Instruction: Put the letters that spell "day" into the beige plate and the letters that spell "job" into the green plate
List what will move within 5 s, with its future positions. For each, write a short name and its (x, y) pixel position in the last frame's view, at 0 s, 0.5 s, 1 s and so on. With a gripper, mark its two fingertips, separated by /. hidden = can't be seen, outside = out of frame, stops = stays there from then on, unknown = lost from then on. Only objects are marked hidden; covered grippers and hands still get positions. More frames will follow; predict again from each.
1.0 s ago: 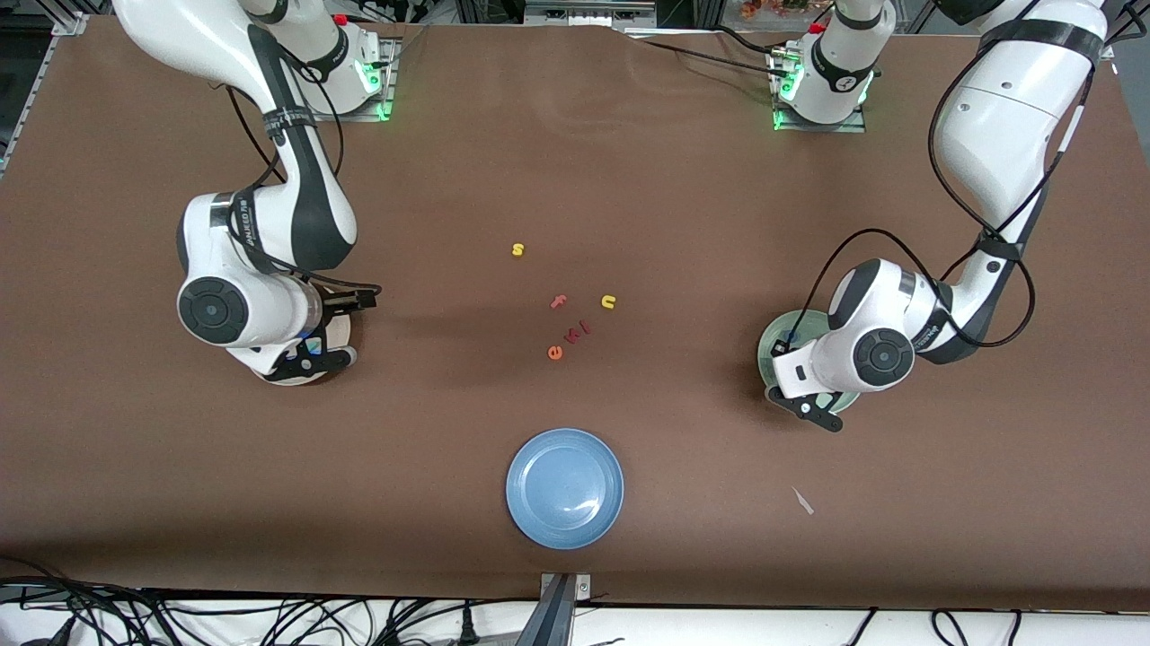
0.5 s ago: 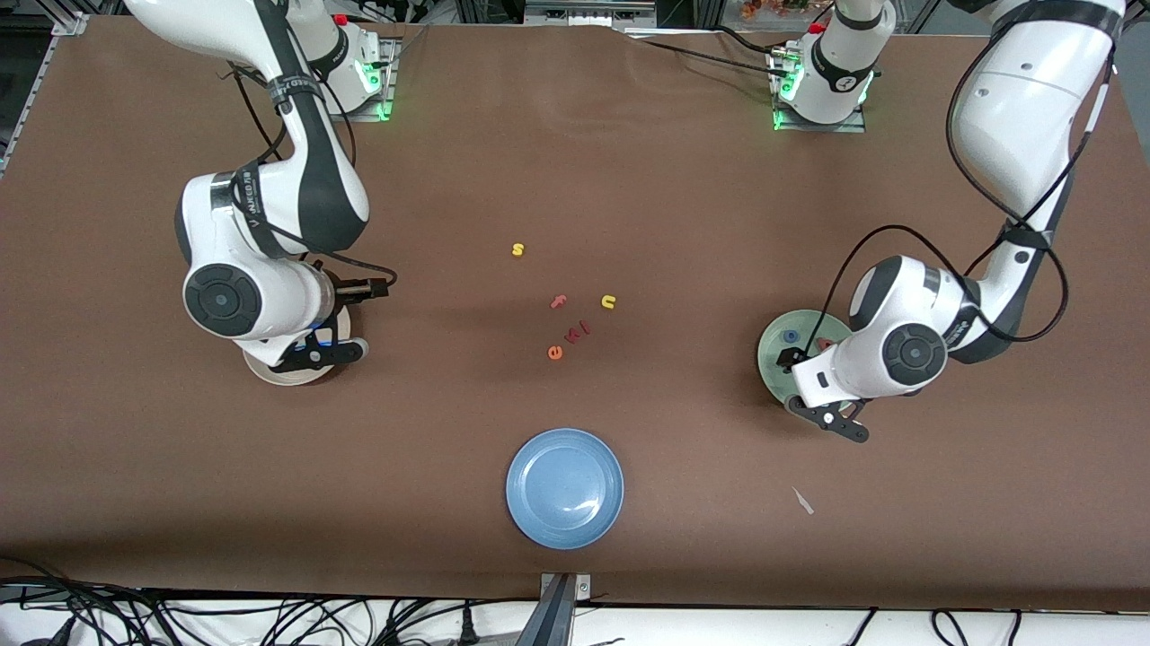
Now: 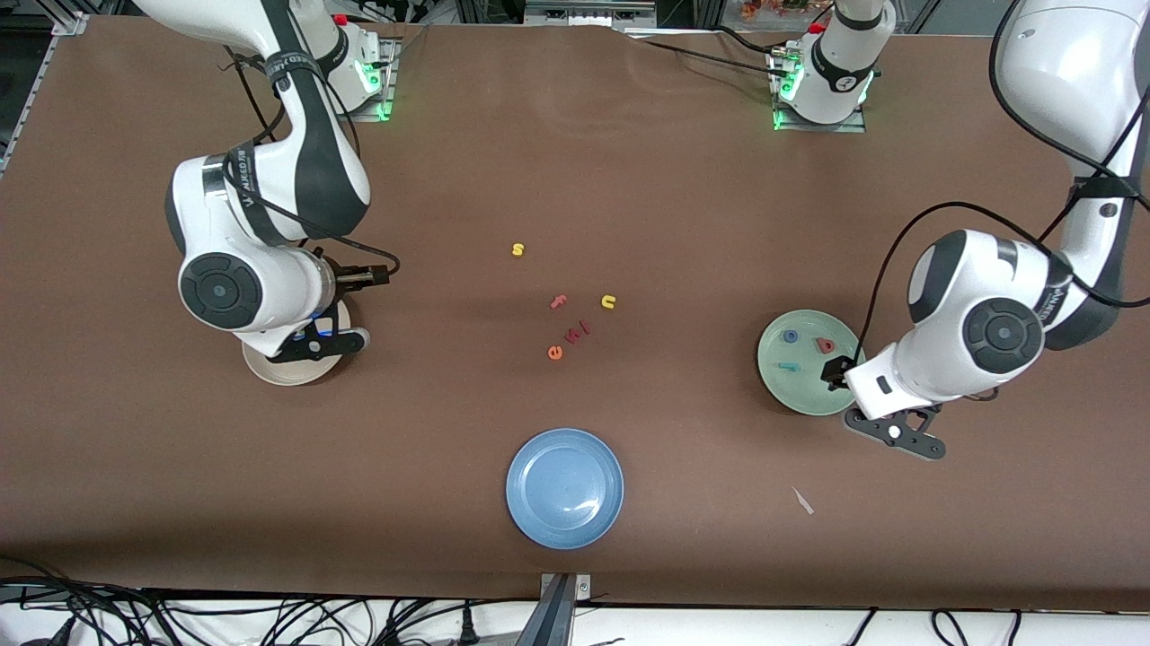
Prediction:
robot's left gripper: (831, 384)/(886, 405) (842, 394)/(901, 415) (892, 383)/(960, 402) (920, 353)/(993, 371) (958, 328)/(1032, 341) (980, 314)/(1055, 325) (1001, 268)/(1073, 278) (991, 233)/(1062, 238) (979, 233)/(1047, 238) (992, 227)/(1061, 231) (972, 224)/(1041, 229)
robot's right gripper: (316, 284)/(374, 277) (282, 279)/(342, 273) (222, 263)/(284, 260) (153, 237)/(222, 237) (127, 232)/(200, 232) (102, 198)/(176, 200) (80, 200)/(153, 201) (94, 202)/(167, 200) stops

